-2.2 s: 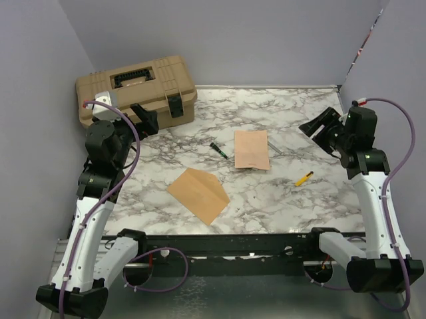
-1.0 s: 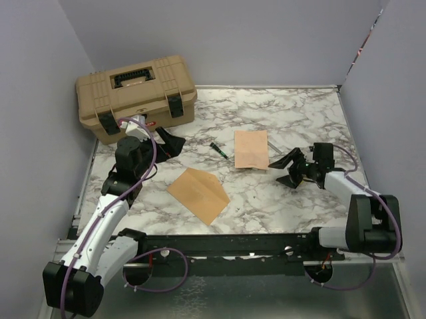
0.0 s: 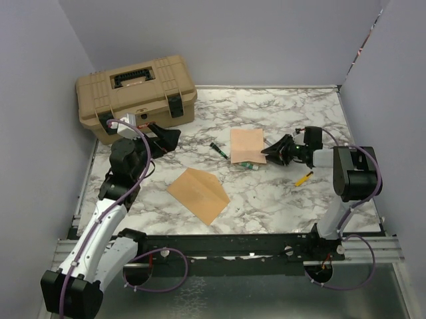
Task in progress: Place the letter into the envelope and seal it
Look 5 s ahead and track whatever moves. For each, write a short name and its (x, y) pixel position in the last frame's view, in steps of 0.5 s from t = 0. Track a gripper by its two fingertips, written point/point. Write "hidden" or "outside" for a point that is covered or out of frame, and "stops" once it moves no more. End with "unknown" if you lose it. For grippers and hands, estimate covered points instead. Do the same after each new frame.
peach and cream letter sheet: (248, 146) (246, 147) (249, 137) (253, 124) (252, 125) (252, 124) (253, 126) (253, 132) (248, 140) (246, 151) (245, 157)
robot's left gripper: (162, 137)/(179, 130) (162, 135)/(179, 128) (170, 138)/(185, 131) (209, 135)/(214, 121) (238, 132)/(239, 123) (240, 127)/(240, 127) (245, 131)/(245, 131) (241, 137)/(241, 137) (243, 130)/(243, 130) (242, 141)/(242, 141) (242, 144)/(242, 144)
robot's right gripper: (262, 152)/(264, 157) (256, 156)/(257, 161) (259, 139)/(259, 139) (264, 128)/(264, 128) (266, 130)/(266, 130) (265, 133)/(264, 137) (266, 120)/(266, 127) (270, 120)/(270, 119) (271, 132)/(273, 123) (268, 154)/(264, 141) (264, 158)/(262, 154)

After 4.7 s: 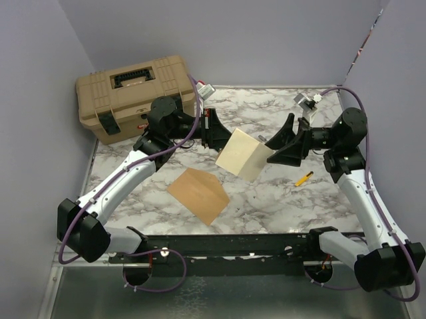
peach and cream letter sheet: (245, 155) (244, 158) (248, 144) (248, 144) (253, 154) (251, 151) (251, 139) (252, 128) (251, 124) (243, 129) (226, 149)
robot's left gripper: (242, 143)/(242, 143) (242, 145)/(242, 146) (188, 132)/(206, 129) (227, 134)/(241, 142) (245, 150)/(250, 156) (248, 156)/(248, 156) (246, 143)/(246, 143) (250, 132)/(250, 132) (249, 129)/(250, 129) (204, 152)/(223, 149) (176, 190)/(191, 185)
robot's right gripper: (268, 158)/(263, 147) (262, 155)/(262, 155) (258, 144)/(258, 144) (257, 143)/(257, 143) (257, 146)/(257, 146) (256, 140)/(256, 139) (259, 139)/(259, 138) (260, 128)/(257, 127) (254, 123)/(254, 123) (253, 133)/(253, 133) (231, 163)/(231, 163)

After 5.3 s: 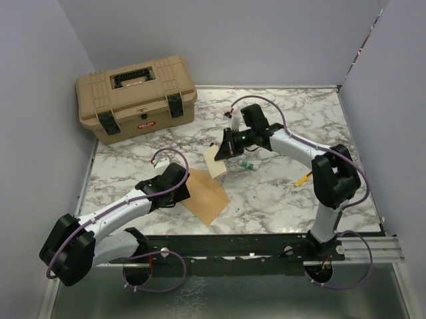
peach and cream letter sheet: (216, 161) (214, 174) (211, 182) (208, 185) (206, 187) (207, 189) (206, 189) (207, 189) hidden hidden hidden
brown envelope: (200, 195) (200, 195) (201, 195) (202, 195) (205, 195) (207, 195) (207, 194) stops
robot's left gripper: (174, 198)/(186, 193) (173, 198)/(186, 193) (176, 194)/(189, 188) (177, 193)/(189, 187) (179, 193)/(191, 185) (178, 196)/(190, 188) (180, 196)/(191, 189) (183, 195)/(193, 189) (177, 195)/(189, 188) (176, 190)/(187, 182) (179, 185)/(187, 180)
robot's right gripper: (215, 160)/(215, 160) (214, 176)/(214, 176) (214, 179)/(214, 179) (207, 183)/(207, 183) (203, 188)/(204, 187) (204, 183)/(211, 182) (208, 185)/(212, 184) (201, 186)/(205, 185) (201, 183)/(207, 181) (197, 174)/(203, 173) (194, 178)/(199, 176)

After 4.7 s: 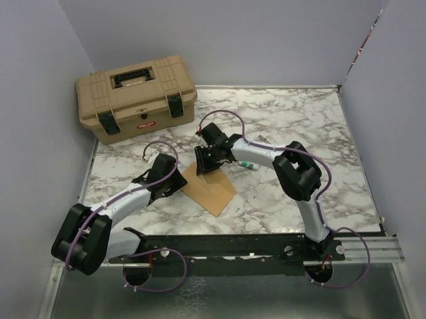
green and white glue stick: (248, 165) (248, 165) (248, 165) (248, 165) (248, 165) (248, 166) (248, 165) (240, 156) (228, 150) (222, 149) (221, 155)
robot's left gripper: (178, 188)/(186, 182) (180, 184)/(187, 180) (175, 187)/(186, 181) (169, 175)/(185, 167) (169, 169)/(187, 161) (174, 166)/(192, 160) (178, 166)/(195, 159) (191, 161)/(208, 154) (213, 151)/(226, 148) (212, 147)/(223, 145) (222, 146)/(225, 145)
robot's right gripper: (197, 175)/(203, 174) (195, 178)/(200, 176) (202, 162)/(212, 161) (243, 161)/(256, 158) (249, 167)/(261, 163) (249, 172)/(256, 168) (249, 171)/(253, 168) (245, 168)/(246, 167) (229, 158)/(229, 157) (222, 160)/(223, 159) (221, 163)/(222, 163)

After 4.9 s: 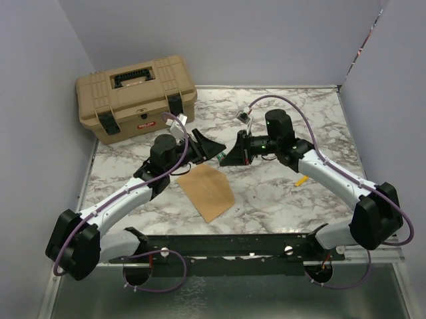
green and white glue stick: (221, 156) (219, 152) (217, 148) (216, 144) (209, 138) (198, 135) (196, 152) (195, 157) (193, 162) (192, 165) (195, 159)
robot's left gripper: (218, 149)/(225, 146) (223, 146)/(225, 145) (220, 136)/(221, 135) (218, 134)/(219, 132) (204, 119)/(205, 118) (199, 124)/(200, 122) (197, 141)/(199, 140) (197, 148)/(199, 147) (196, 152)/(198, 151) (195, 156)/(197, 155) (199, 149)/(201, 149)
robot's right gripper: (221, 163)/(222, 163) (219, 160)/(222, 157) (219, 151)/(220, 151) (218, 151)/(218, 151) (222, 164)/(222, 164) (241, 159)/(242, 159) (257, 174)/(260, 174) (258, 182)/(262, 182) (265, 201)/(269, 201) (258, 197)/(271, 195) (234, 165)/(246, 162)

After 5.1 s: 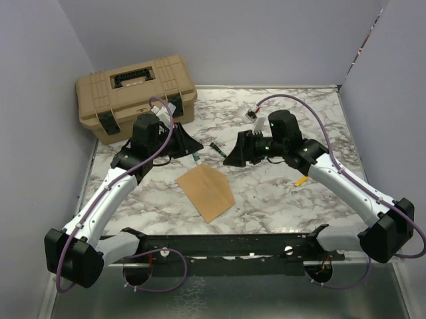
green and white glue stick: (196, 157) (199, 154) (199, 148) (199, 142) (198, 136) (201, 139) (202, 148) (202, 149) (201, 138) (203, 141) hidden
robot's left gripper: (200, 147)/(202, 146) (205, 144)/(207, 143) (206, 139)/(207, 138) (202, 139)/(210, 135) (205, 139)/(206, 138) (208, 141)/(209, 143) (211, 152)/(212, 154) (210, 150)/(210, 152) (207, 139)/(208, 139) (209, 143)/(211, 144) (211, 146)/(212, 147)
robot's right gripper: (224, 162)/(235, 158) (203, 155)/(209, 150) (199, 158)/(202, 155) (199, 148)/(200, 148) (198, 151)/(202, 149) (212, 141)/(218, 132) (204, 144)/(207, 140) (201, 141)/(202, 140) (215, 124)/(215, 124) (203, 128)/(212, 127) (196, 136)/(204, 133)

